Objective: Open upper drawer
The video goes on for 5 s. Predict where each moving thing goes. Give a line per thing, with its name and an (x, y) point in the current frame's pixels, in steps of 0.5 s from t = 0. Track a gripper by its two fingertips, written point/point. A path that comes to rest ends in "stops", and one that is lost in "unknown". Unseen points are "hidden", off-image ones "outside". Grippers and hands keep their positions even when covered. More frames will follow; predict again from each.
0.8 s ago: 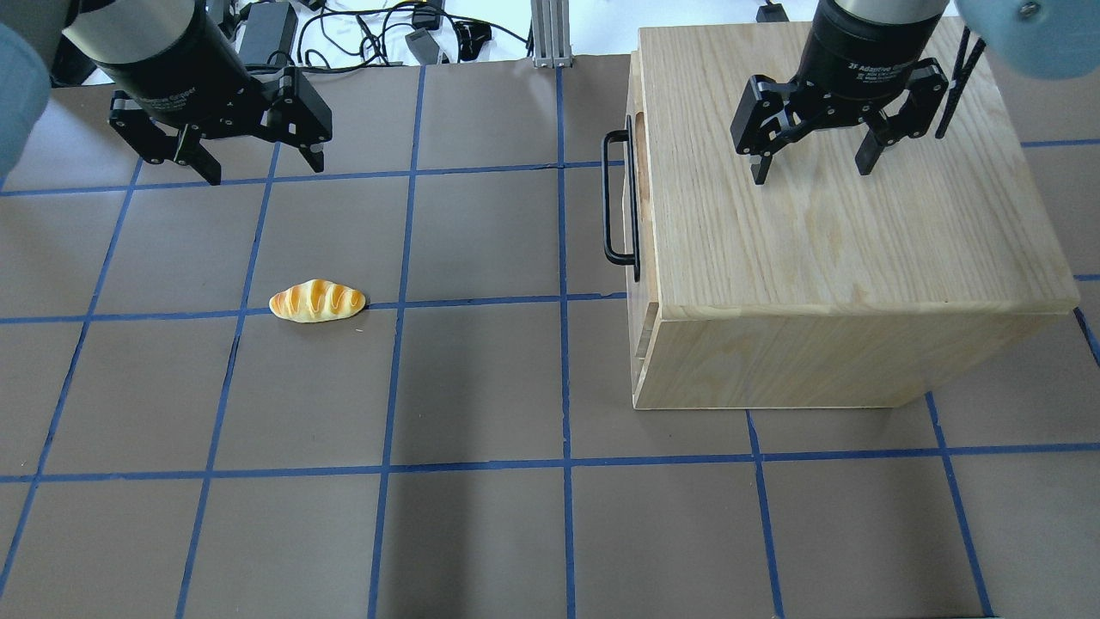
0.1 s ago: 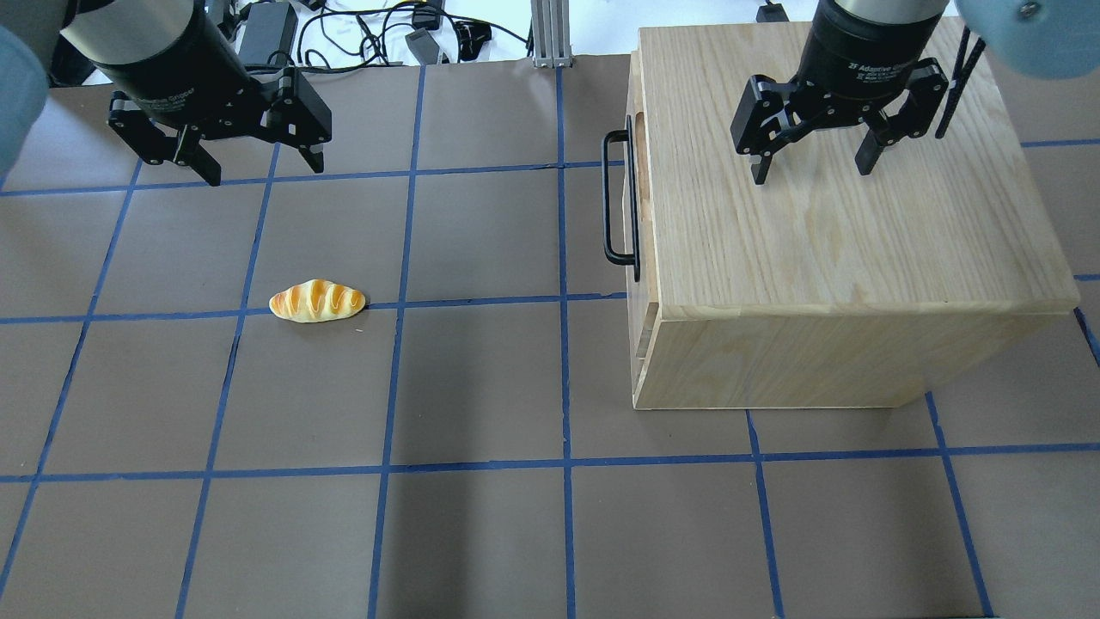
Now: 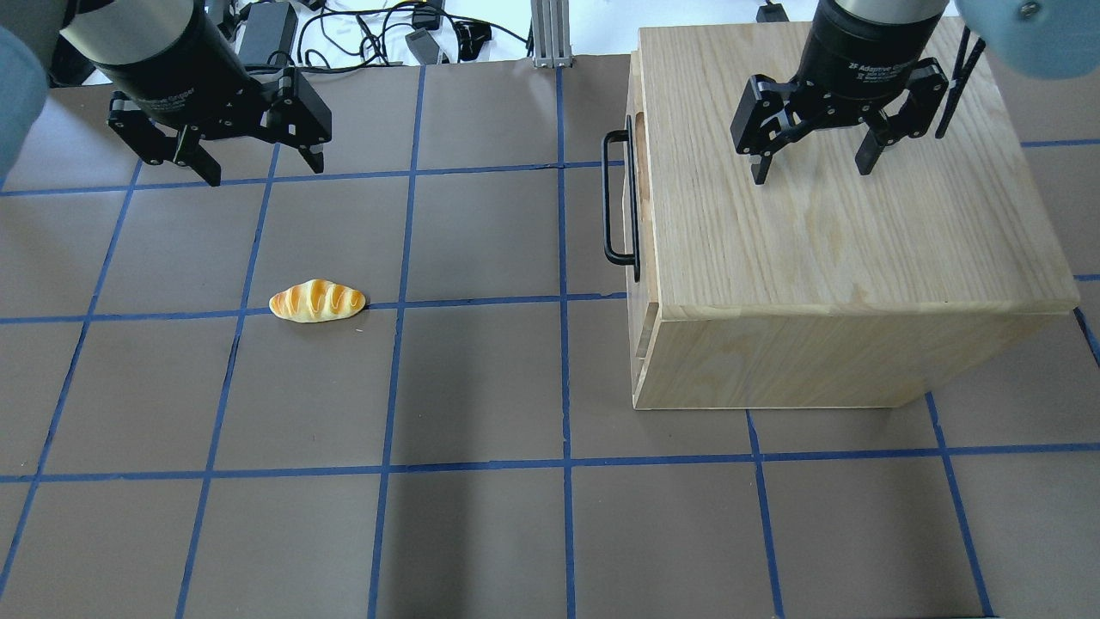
wooden drawer with black handle: (729, 203) (729, 203) (729, 203) (729, 203) (729, 203) (729, 203) (704, 203) (646, 204) (588, 206) (550, 206) (550, 206)
robot's left gripper: (222, 178)/(317, 165) (221, 180)/(317, 168) (272, 192)/(362, 184) (421, 193)/(500, 189) (516, 198)/(589, 192) (549, 200)/(619, 194) (549, 207)/(616, 202) (487, 194)/(551, 185) (395, 192)/(460, 183) (309, 195)/(382, 188) (239, 198)/(326, 197)

